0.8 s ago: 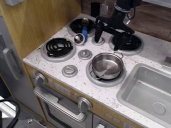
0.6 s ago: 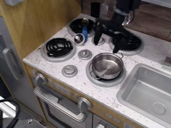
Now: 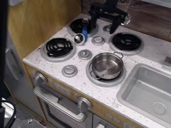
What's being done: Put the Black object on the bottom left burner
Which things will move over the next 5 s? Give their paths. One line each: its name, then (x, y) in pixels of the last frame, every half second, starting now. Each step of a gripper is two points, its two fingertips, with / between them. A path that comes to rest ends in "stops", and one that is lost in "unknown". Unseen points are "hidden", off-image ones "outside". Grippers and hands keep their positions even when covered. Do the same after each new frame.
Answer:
black and white toy mushroom: (79, 39) (79, 39) (79, 39) (79, 39) (79, 39) (79, 39) (79, 39) (78, 38) (71, 38) (61, 39) (55, 41)
black robot gripper: (93, 28)/(111, 34) (75, 31)/(91, 32) (70, 37)/(86, 36) (70, 35)/(86, 34) (75, 36)/(83, 36) (73, 38)/(84, 37) (71, 39)/(85, 39) (73, 41)/(82, 41) (67, 42)/(73, 42) (58, 43)/(63, 43) (51, 45)/(56, 45)

